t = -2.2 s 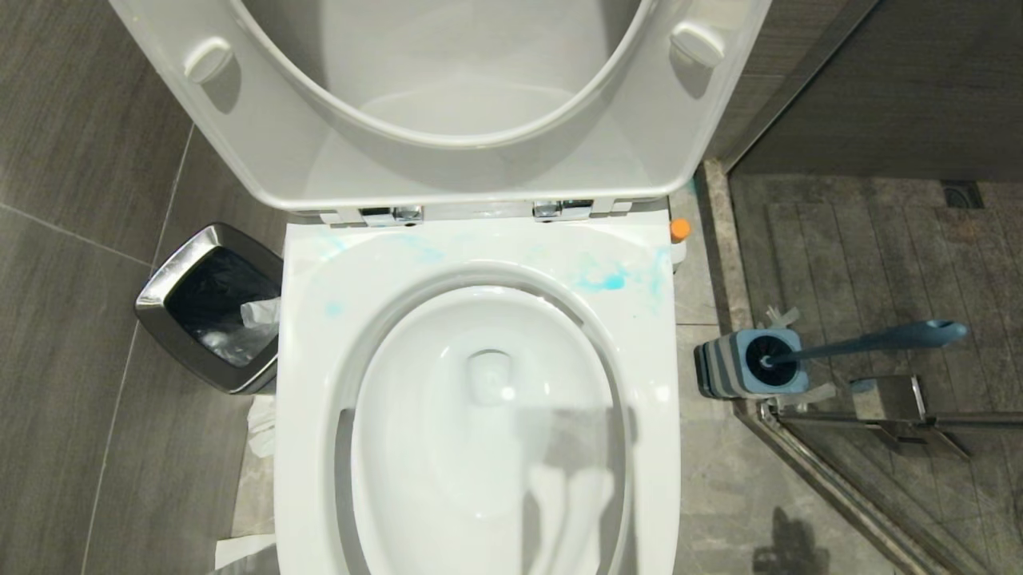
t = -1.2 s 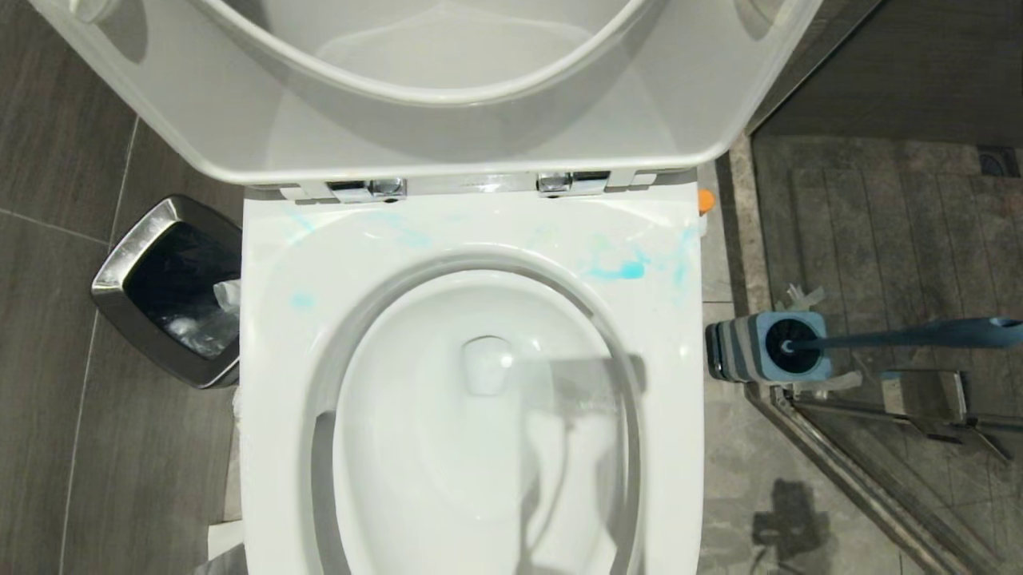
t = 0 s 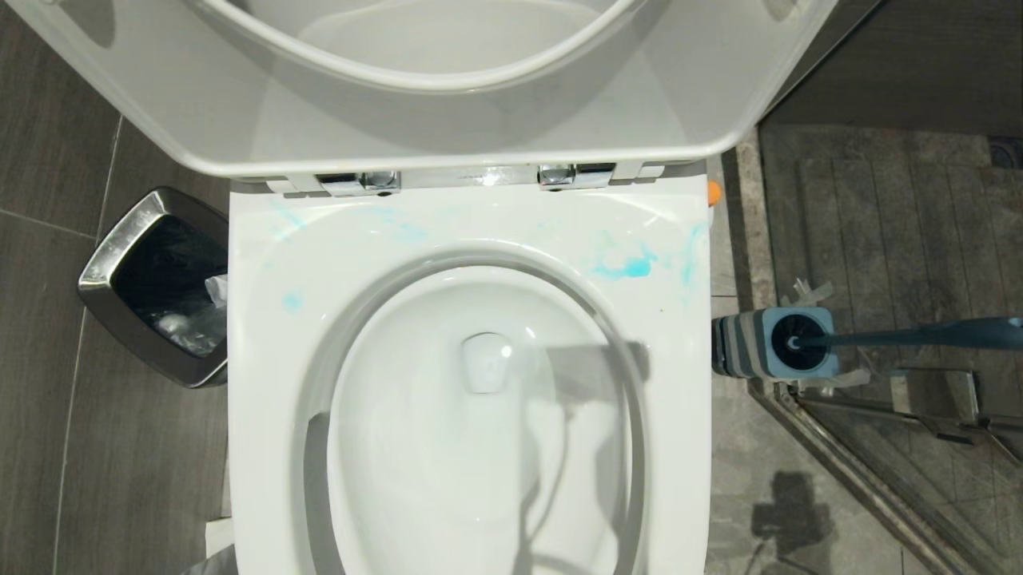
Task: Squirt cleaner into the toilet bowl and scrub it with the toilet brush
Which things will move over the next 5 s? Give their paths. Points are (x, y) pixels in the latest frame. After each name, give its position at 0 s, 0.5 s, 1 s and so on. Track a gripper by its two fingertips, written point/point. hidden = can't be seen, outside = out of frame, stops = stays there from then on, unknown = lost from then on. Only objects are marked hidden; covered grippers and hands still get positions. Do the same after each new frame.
robot's right gripper: outside outside outside (989, 569)/(991, 568) (884, 489)/(885, 489) (822, 473)/(823, 472) (805, 457)/(806, 457) (771, 427)/(806, 416) (726, 389)/(785, 377) (699, 321)/(765, 308) (669, 285)/(734, 270)

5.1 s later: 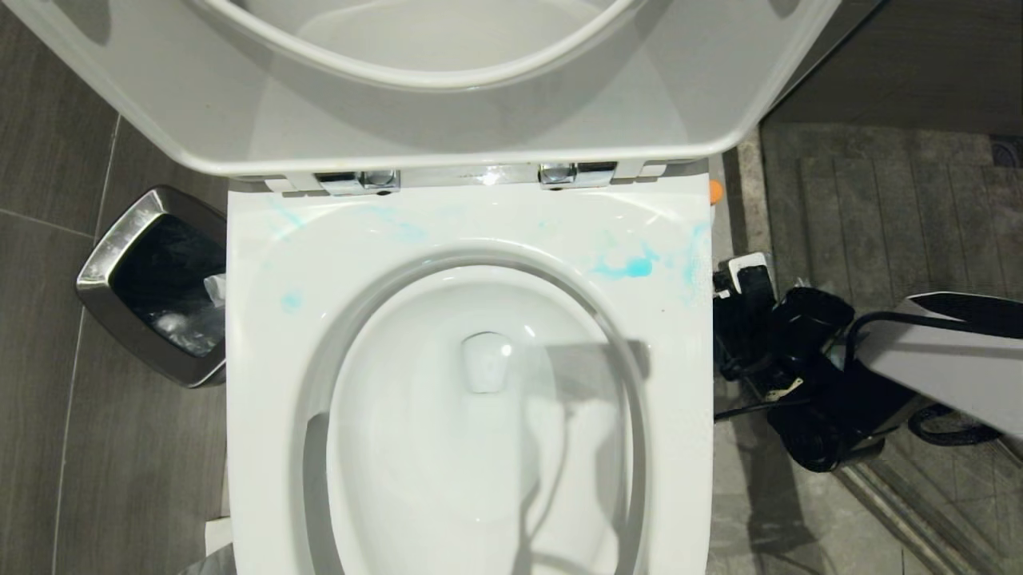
white cleaner bottle with orange cap: (689, 236) (689, 236) (689, 236) (689, 236) (689, 236) (689, 236) (688, 236) (688, 236) (688, 236) (691, 231) (709, 210)
robot's right gripper: (664, 284)/(729, 269) (645, 271)/(708, 253) (646, 255)/(709, 236) (642, 240)/(707, 219) (639, 239)/(702, 217) (637, 243)/(699, 220) (637, 232)/(701, 210) (635, 234)/(698, 210) (646, 229)/(686, 214) (667, 218)/(698, 208) (684, 198)/(718, 189)

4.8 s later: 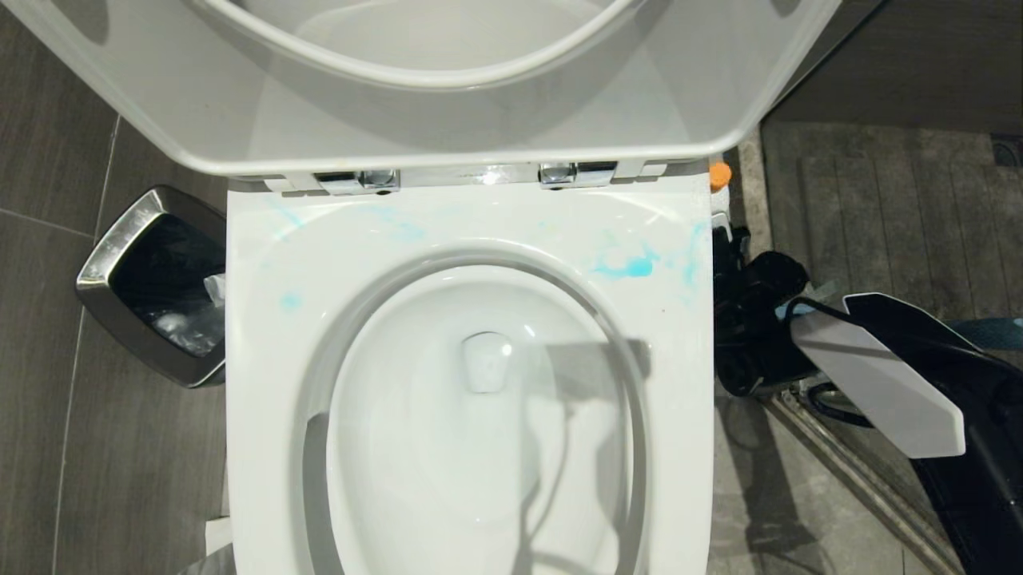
white cleaner bottle with orange cap: (695, 224) (730, 191) (810, 186) (894, 183) (944, 178) (985, 173) (994, 179) (994, 179) (988, 179) stops
robot's right gripper: (675, 209)/(708, 200) (704, 185)/(741, 177) (784, 158)/(833, 151) (875, 174)/(933, 167) (965, 161)/outside outside outside outside outside outside outside

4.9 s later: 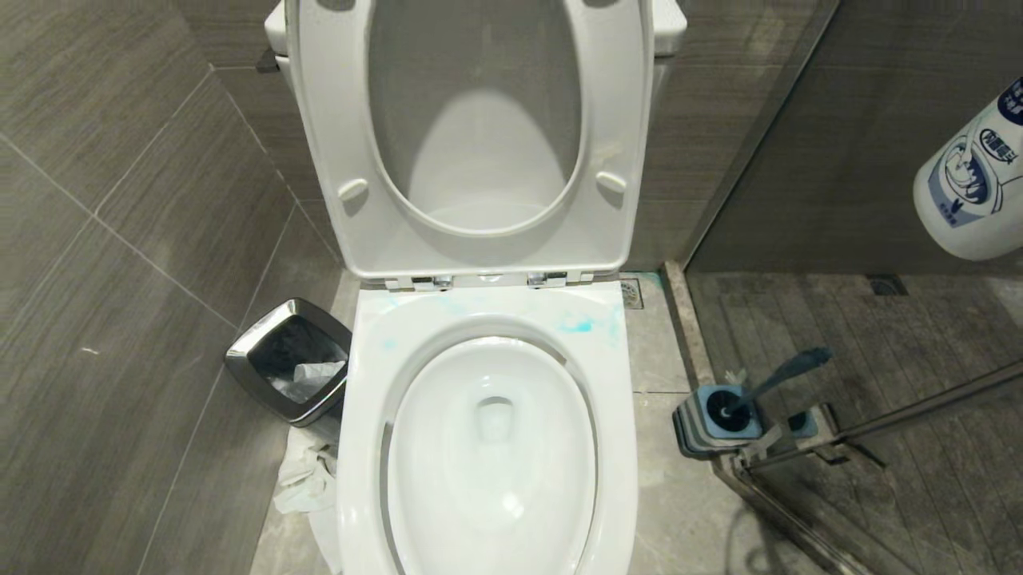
white cleaner bottle with orange cap: (989, 171) (982, 177) (964, 169) (837, 177) (748, 210) (689, 229) (675, 218) (672, 200) (685, 192) (687, 190) (675, 189)
robot's right gripper: outside outside (1012, 86)/outside (814, 166)/(881, 153) (709, 225)/(767, 202) (680, 245)/(723, 209) (665, 209)/(696, 165) (646, 218)/(649, 171) (647, 232)/(625, 192) (650, 231)/(627, 193) (638, 232)/(614, 194)

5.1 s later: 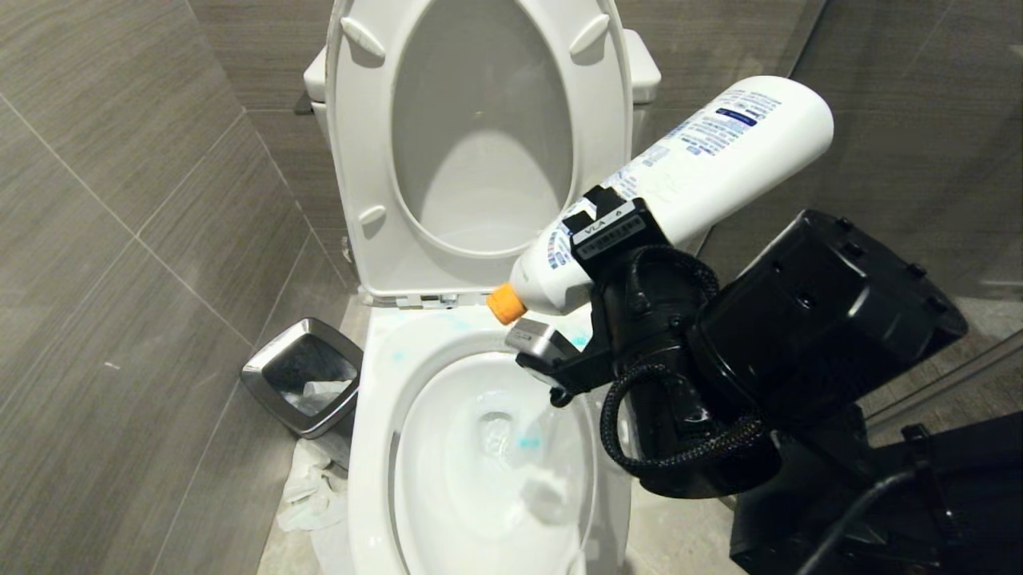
white cleaner bottle with orange cap: (673, 188) (649, 195) (644, 198) (643, 196) (648, 178) (645, 179) (633, 110) (762, 72) (892, 34) (968, 23) (937, 68)
robot's right gripper: (635, 231)/(612, 193) (615, 235)/(590, 198) (612, 238)/(587, 202) (611, 239)/(586, 203) (615, 210)/(599, 166) (623, 214)/(634, 165) (623, 131)/(661, 77) (654, 3)/outside outside outside (870, 15)/outside

